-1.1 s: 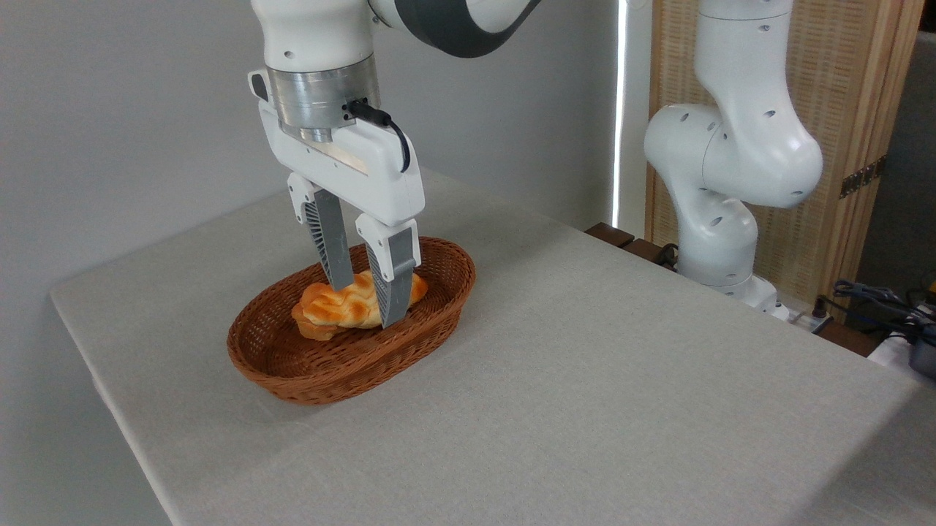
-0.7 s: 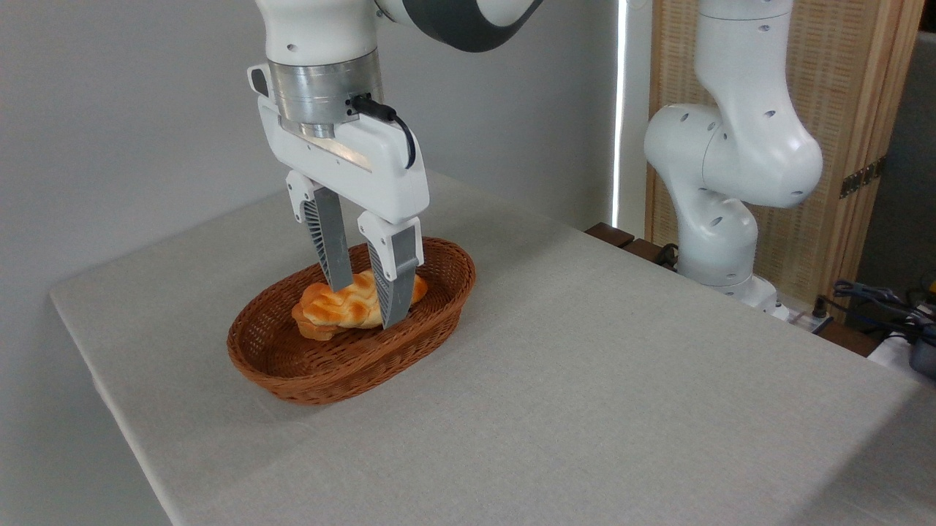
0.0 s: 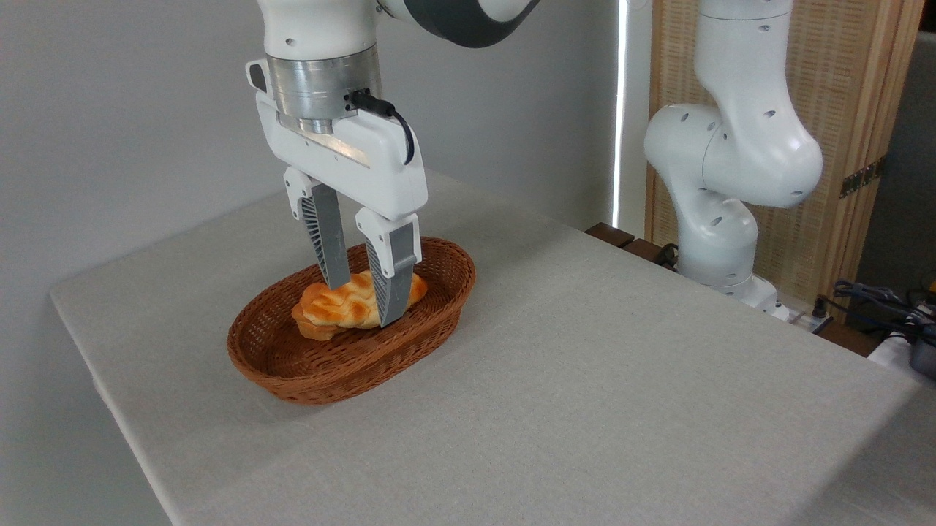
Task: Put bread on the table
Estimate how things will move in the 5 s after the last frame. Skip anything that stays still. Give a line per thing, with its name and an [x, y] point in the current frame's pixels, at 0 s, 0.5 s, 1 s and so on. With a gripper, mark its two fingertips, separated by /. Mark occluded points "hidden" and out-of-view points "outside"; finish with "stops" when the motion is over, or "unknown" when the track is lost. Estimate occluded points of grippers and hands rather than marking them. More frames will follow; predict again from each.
braided bread loaf: [361, 300] [361, 300] [361, 300] [361, 300] [361, 300] [361, 300] [361, 301] [360, 299] [354, 287] [362, 297] [389, 338]
robot gripper: [338, 288]/[386, 324] [338, 288]/[386, 324] [338, 287]/[386, 324] [335, 285]/[380, 323] [328, 284]/[366, 323] [332, 288]/[364, 322] [338, 294]/[366, 321] [342, 295]/[366, 318] [336, 282]/[361, 306] [334, 278]/[364, 305] [339, 286]/[377, 317]

